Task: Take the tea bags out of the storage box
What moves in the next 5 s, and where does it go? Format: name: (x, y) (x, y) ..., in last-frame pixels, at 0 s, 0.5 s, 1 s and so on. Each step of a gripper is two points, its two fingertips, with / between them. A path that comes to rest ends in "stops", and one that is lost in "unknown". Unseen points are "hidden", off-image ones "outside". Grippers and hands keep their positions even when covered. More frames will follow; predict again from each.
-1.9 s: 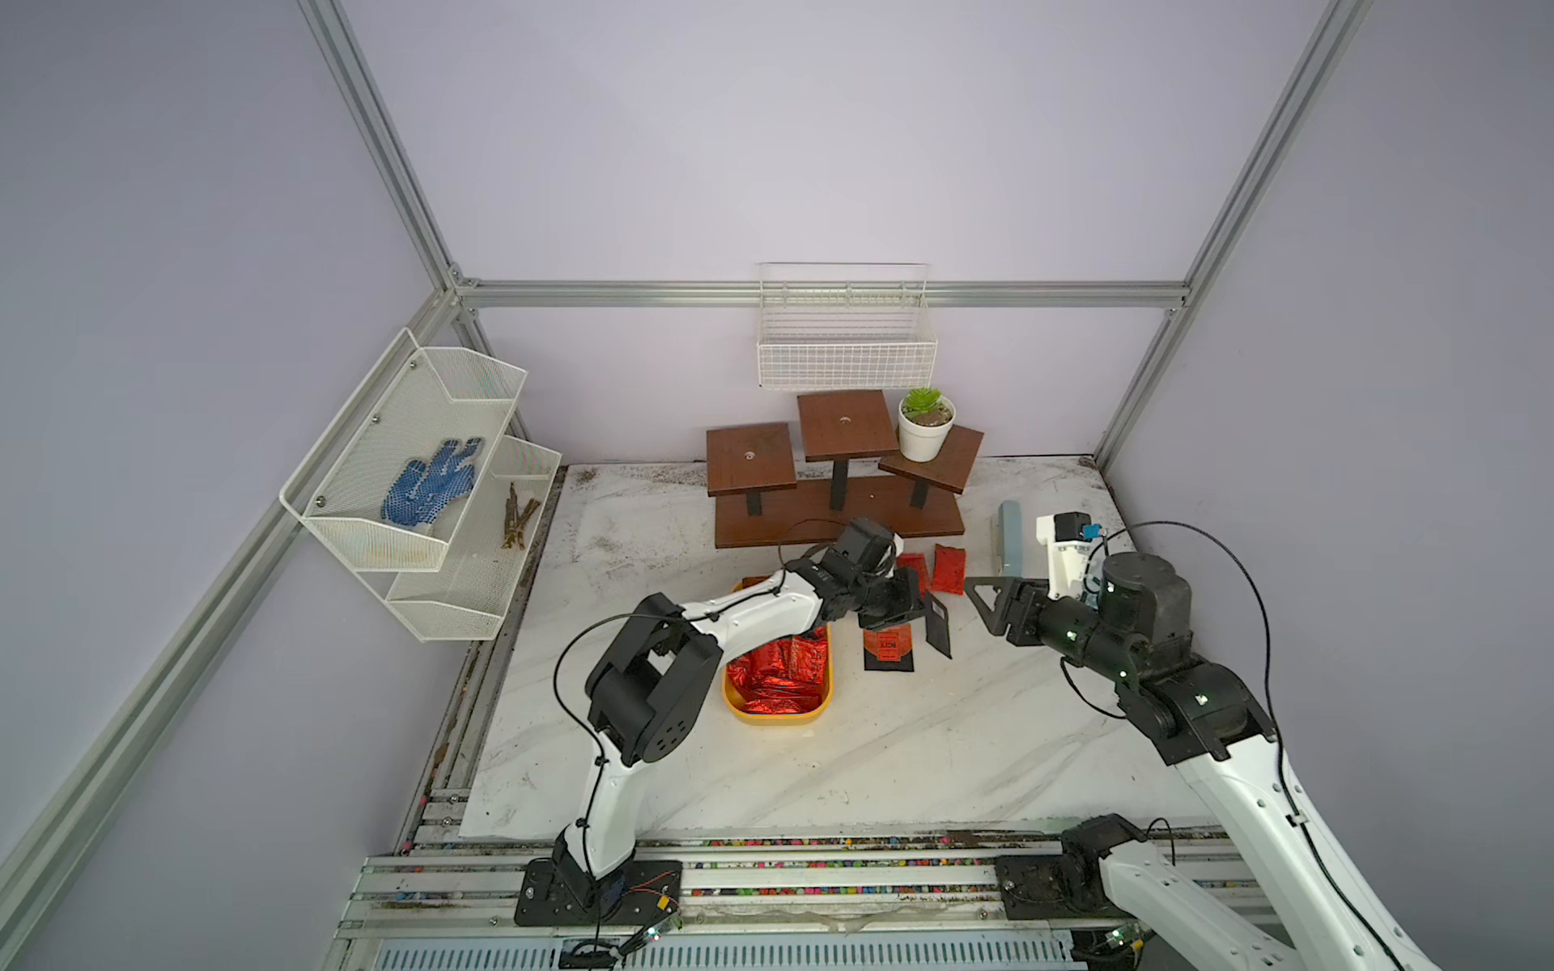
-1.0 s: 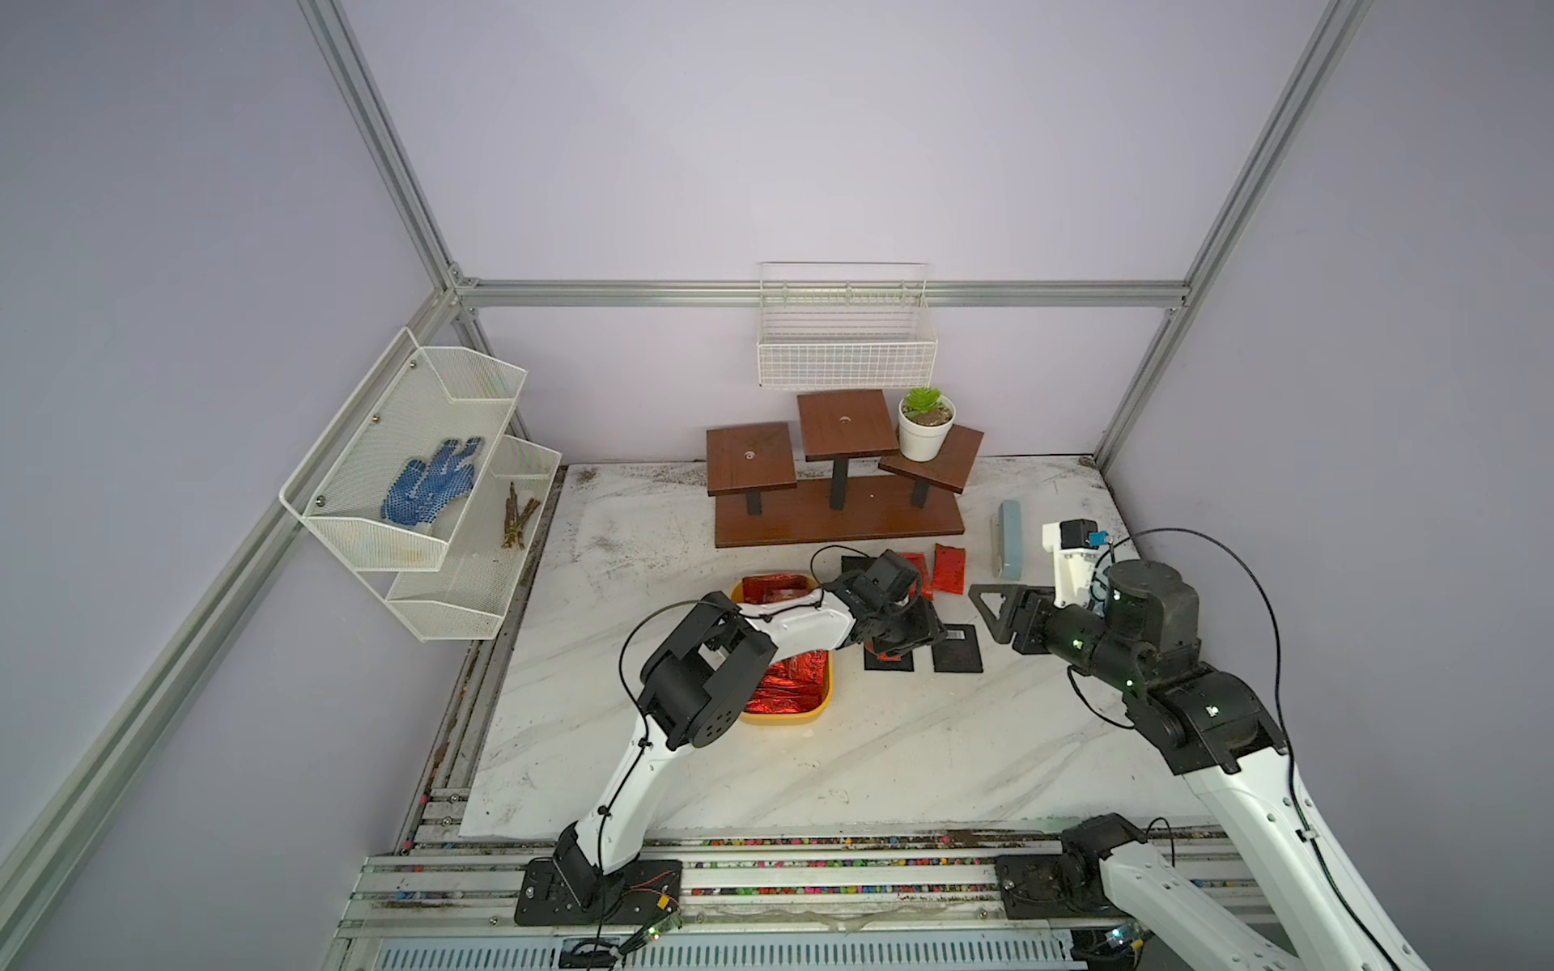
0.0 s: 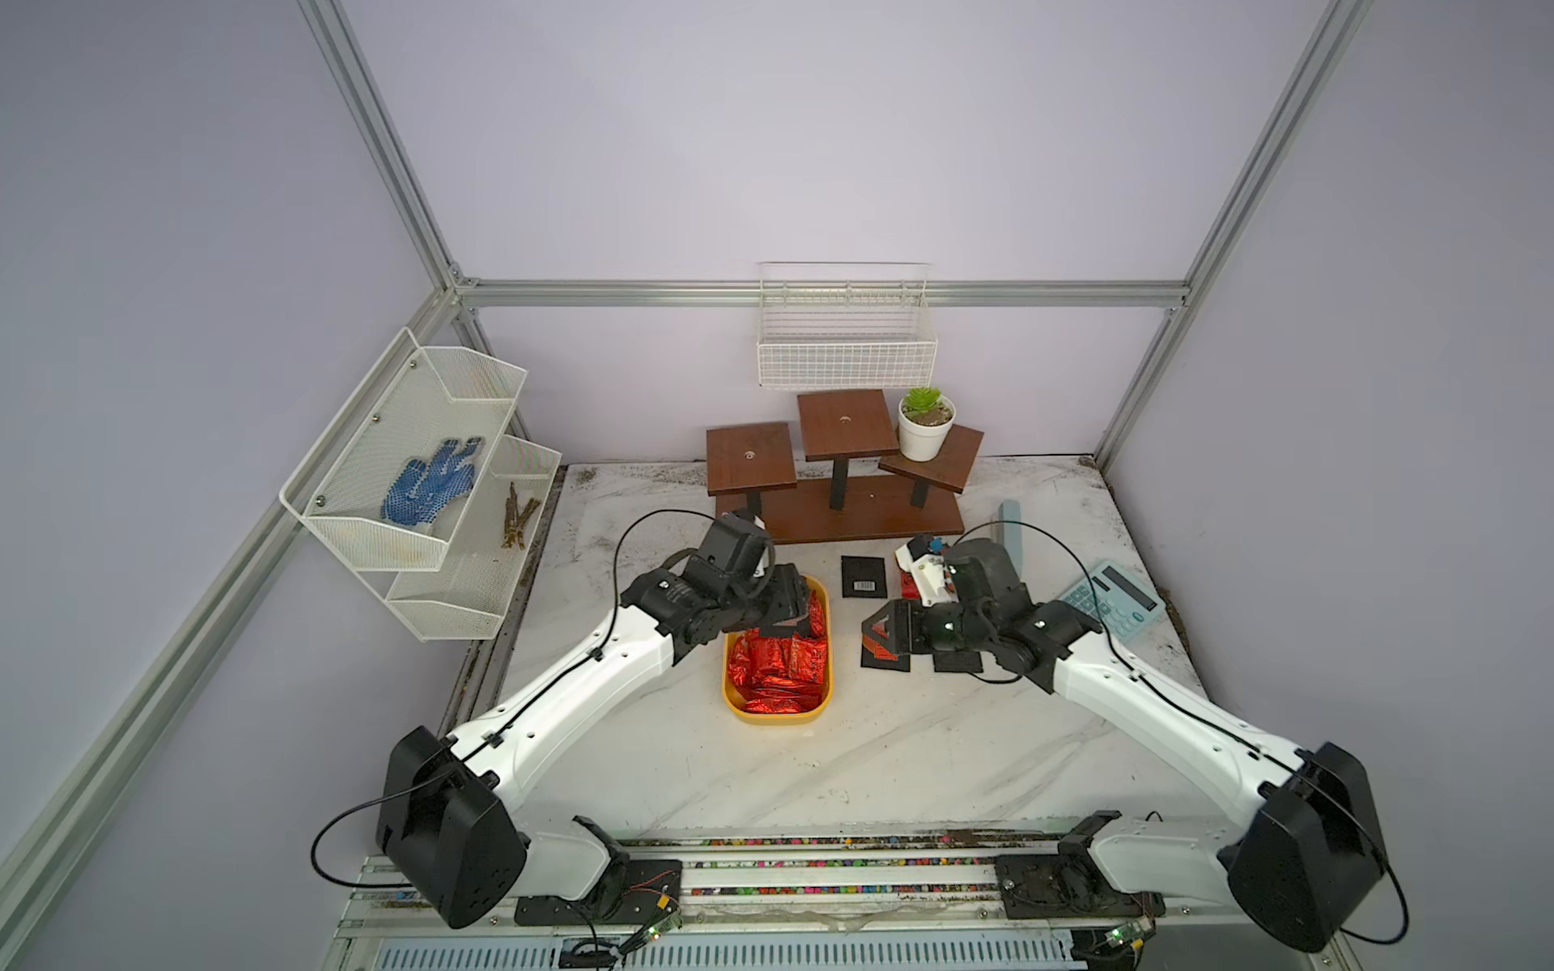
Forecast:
red tea bag: (799, 643) (799, 643) (799, 643) (802, 633) (864, 606) (962, 597) (1000, 617) (1009, 628) stops
left gripper: (809, 629)/(809, 592) (760, 632)/(760, 608) (741, 629)/(741, 612) (744, 634)/(742, 615) (780, 641)/(777, 622) (811, 643)/(809, 624) (813, 643)/(811, 624) (813, 643)/(811, 624) (807, 641)/(806, 621) (795, 635)/(798, 615) (783, 630)/(789, 609)
right gripper: (864, 621)/(869, 646) (814, 621)/(826, 647) (796, 628)/(809, 650) (805, 617)/(814, 634) (877, 595)/(880, 607) (979, 597)/(979, 607) (1020, 617)/(1020, 626) (1025, 631)/(1025, 643) (1015, 625)/(1016, 640) (991, 599)/(995, 621) (968, 573)/(974, 602)

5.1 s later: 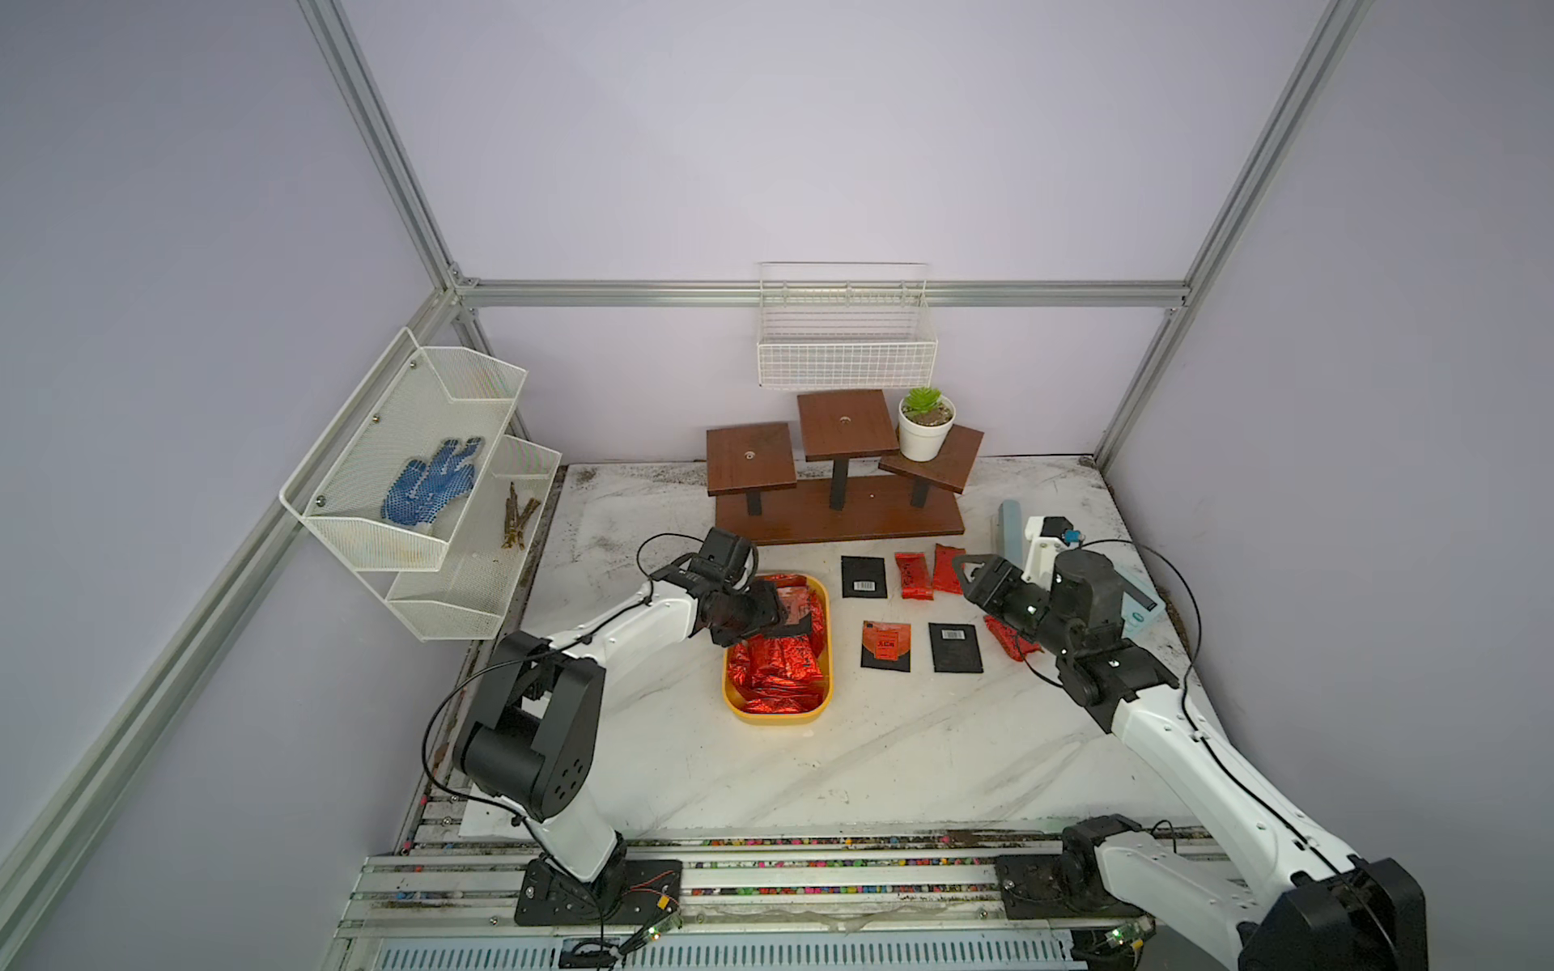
pink and black tea bag: (787, 612) (789, 612) (801, 610) (800, 613) (795, 621) (796, 621) (798, 621) (806, 614) (804, 609) (882, 653) (950, 708)
left gripper: (779, 629)/(787, 607) (777, 627)/(785, 607) (781, 613)/(783, 604) (780, 611)/(782, 600) (776, 623)/(782, 604) (780, 638)/(787, 617) (787, 627)/(792, 609) (789, 617)/(792, 609) (784, 612)/(787, 605) (865, 651)/(865, 643) (939, 703)/(941, 696)
right gripper: (962, 566)/(969, 597) (959, 566)/(967, 597) (959, 566)/(966, 597) (959, 567)/(966, 598) (958, 569)/(966, 600) (957, 570)/(964, 602) (947, 577)/(956, 607) (945, 575)/(954, 607) (945, 578)/(954, 607) (954, 578)/(969, 609) (977, 592)/(997, 636)

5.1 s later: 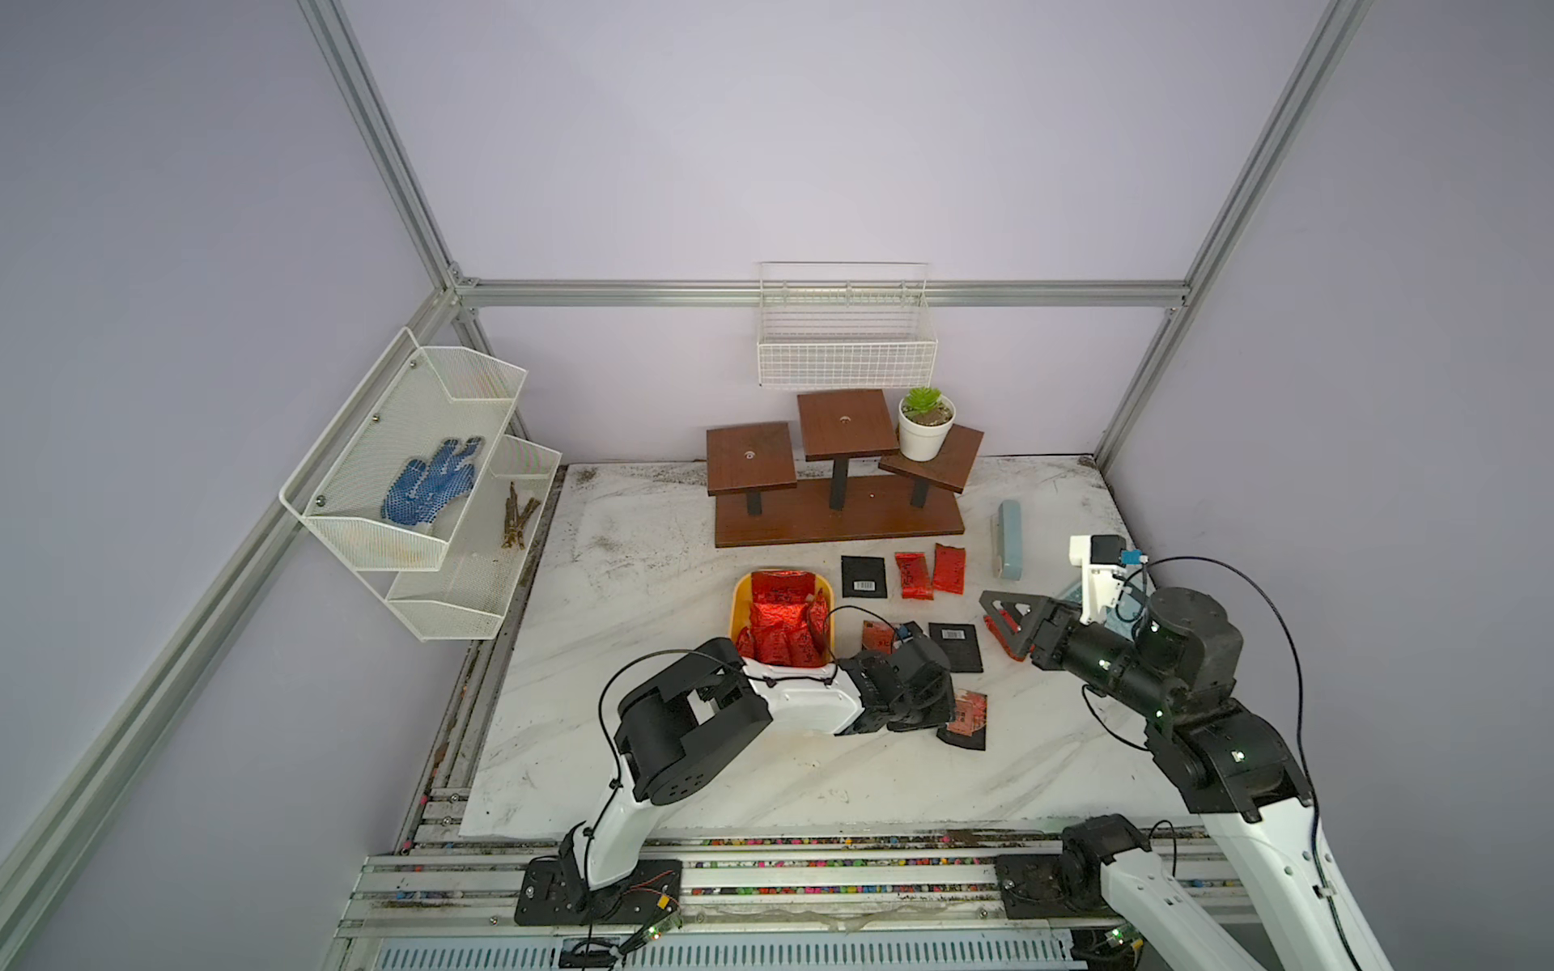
left gripper: (954, 714)/(957, 706) (963, 721)/(967, 701) (920, 711)/(923, 680) (798, 702)/(796, 663) (738, 656)/(728, 622) (743, 646)/(734, 621) (744, 662)/(737, 641) (743, 681)/(736, 662) stops
right gripper: (981, 595)/(1003, 641) (983, 619)/(1011, 666) (974, 619)/(998, 660) (903, 630)/(921, 657) (826, 605)/(844, 631) (779, 635)/(797, 664) (784, 675)/(803, 703) (777, 678)/(797, 701) stops

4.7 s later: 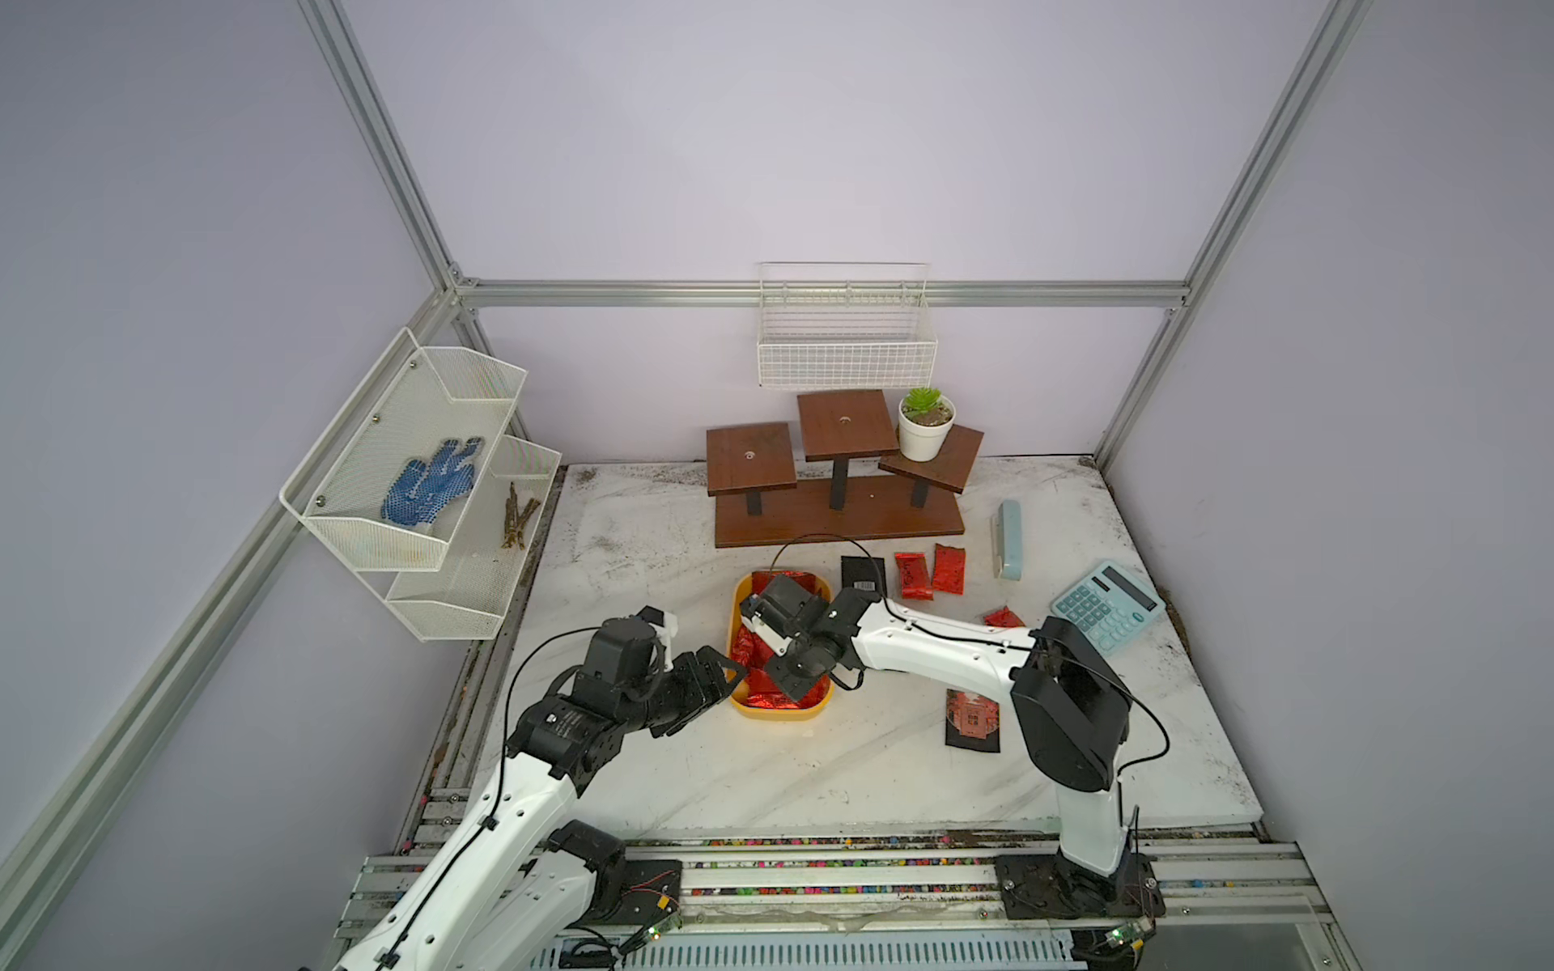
red tea bag: (784, 660) (784, 660) (784, 660) (784, 660) (782, 660) (771, 660) (808, 639) (875, 656) (910, 692) (917, 707) (916, 715)
left gripper: (743, 680)/(736, 663) (743, 685)/(733, 670) (743, 686)/(733, 671) (741, 692)/(731, 677) (741, 691)/(732, 677) (744, 688)/(737, 673) (758, 684)/(751, 668) (786, 684)/(779, 668) (796, 683)/(789, 668) (796, 680)/(789, 666) (781, 668)/(770, 650)
right gripper: (770, 677)/(792, 699) (765, 672)/(787, 694) (770, 678)/(786, 694) (772, 680)/(784, 692) (772, 678)/(785, 690) (774, 668)/(786, 680) (820, 639)/(827, 651) (891, 655)/(894, 666) (923, 689)/(925, 696) (931, 702)/(933, 711) (929, 679)/(939, 702)

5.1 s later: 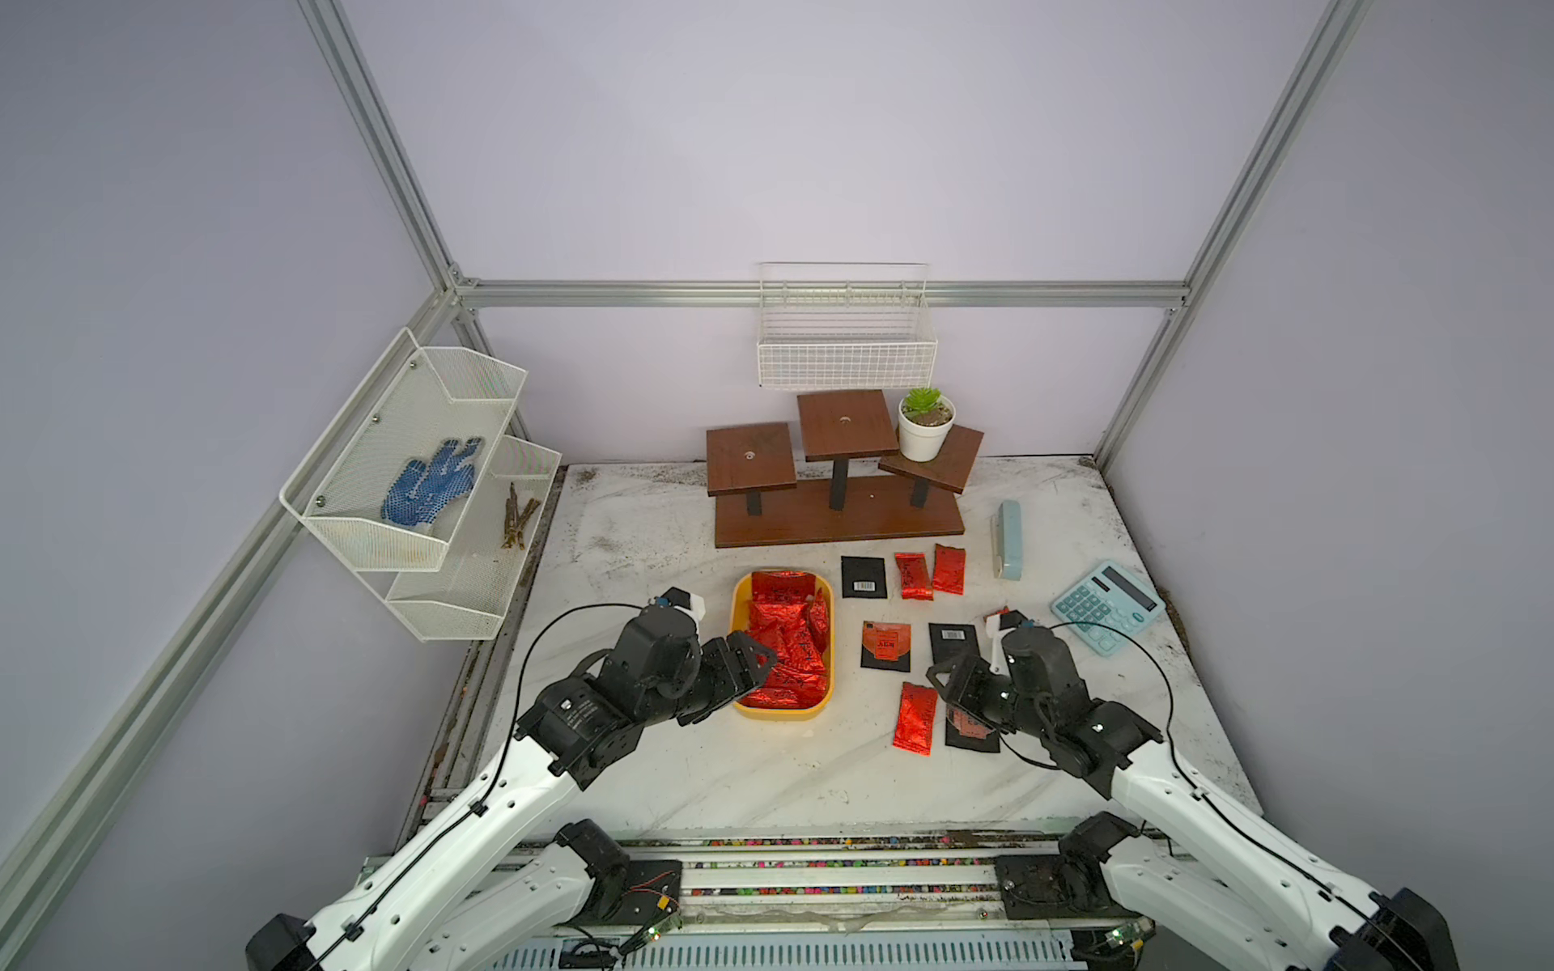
red tea bag: (777, 694) (777, 694) (777, 694) (777, 694) (777, 694) (777, 694) (783, 661) (903, 639) (993, 659) hidden hidden
left gripper: (777, 665)/(765, 646) (763, 678)/(751, 661) (745, 673)/(732, 656) (741, 687)/(727, 670) (741, 691)/(726, 674) (741, 692)/(726, 677) (741, 690)/(726, 675) (752, 684)/(738, 669) (773, 680)/(758, 664) (780, 677)/(766, 660) (784, 675)/(770, 660)
right gripper: (928, 672)/(940, 699) (875, 633)/(891, 659) (805, 661)/(820, 686) (786, 679)/(802, 703) (778, 684)/(795, 704) (779, 688)/(790, 702) (795, 654)/(803, 667) (917, 642)/(921, 652) (992, 672)/(994, 682) (1012, 693)/(1017, 703) (1010, 689)/(1017, 702)

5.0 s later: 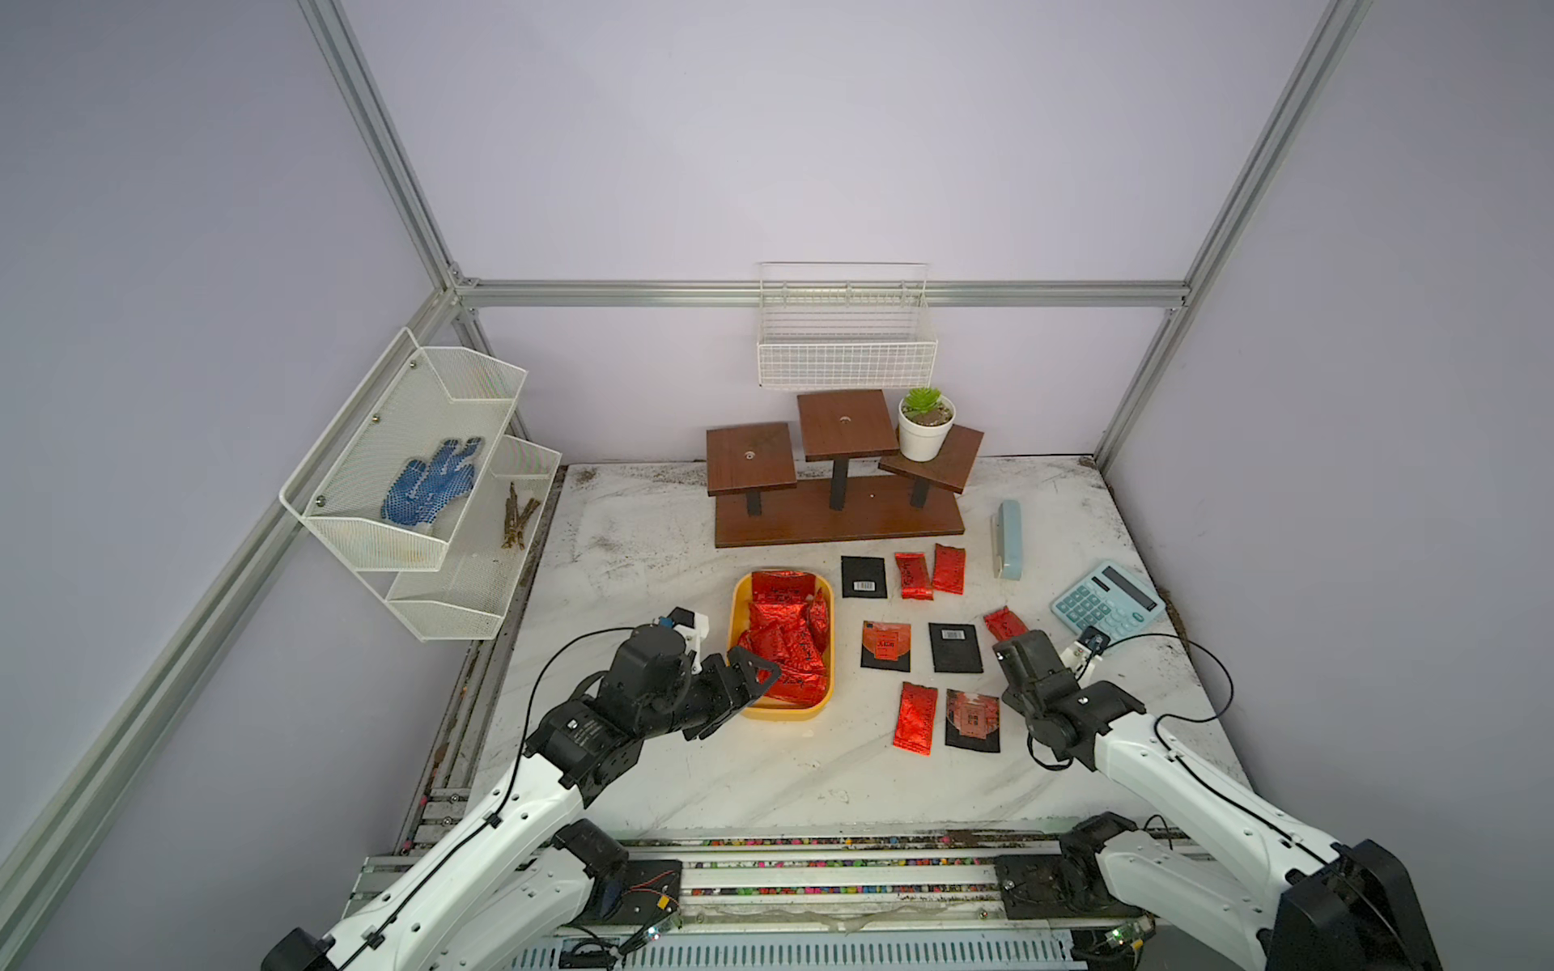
red tea bag: (789, 682) (789, 682) (789, 682) (789, 682) (788, 682) (784, 681) (783, 678) (778, 660) (850, 640) (881, 685) (874, 704)
left gripper: (784, 675)/(770, 660) (784, 675)/(770, 660) (787, 675)/(772, 660) (776, 659)/(762, 641) (744, 648)/(734, 626) (721, 657)/(707, 638) (721, 666)/(707, 648) (721, 672)/(707, 655) (725, 662)/(712, 645) (726, 650)/(718, 631) (724, 651)/(719, 631)
right gripper: (1010, 689)/(1017, 702) (1003, 694)/(1015, 714) (988, 675)/(1000, 706) (927, 646)/(941, 675) (824, 628)/(846, 654) (779, 664)/(800, 687) (776, 669)/(792, 685) (776, 660)/(787, 672) (858, 637)/(862, 649) (889, 678)/(891, 688) (881, 699)/(886, 709)

